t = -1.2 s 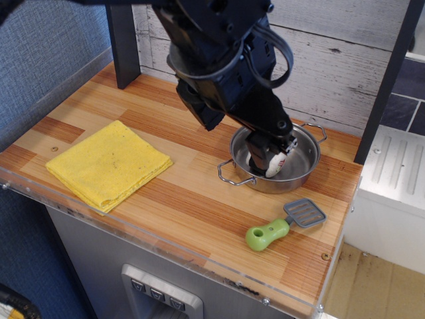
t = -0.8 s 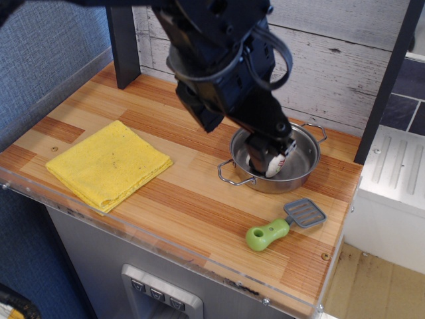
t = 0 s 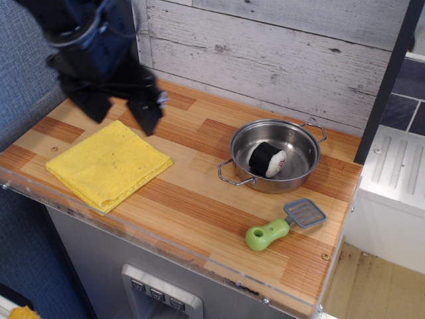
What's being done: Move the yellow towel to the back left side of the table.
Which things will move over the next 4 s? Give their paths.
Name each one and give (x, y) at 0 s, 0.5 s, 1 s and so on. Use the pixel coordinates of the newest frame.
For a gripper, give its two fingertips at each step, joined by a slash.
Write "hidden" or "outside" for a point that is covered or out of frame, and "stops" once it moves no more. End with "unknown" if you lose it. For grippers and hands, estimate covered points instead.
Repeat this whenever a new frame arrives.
yellow towel: (110, 165) (110, 165) (110, 165) (110, 165) (110, 165) (141, 135) (164, 117) (173, 111) (173, 111)
black robot gripper: (98, 122)/(149, 134) (78, 140)/(126, 151) (72, 155)/(117, 167) (69, 170)/(111, 183) (70, 177)/(112, 191) (105, 146)/(144, 157) (131, 118)/(168, 129) (140, 97)/(177, 108) (137, 72)/(177, 82)

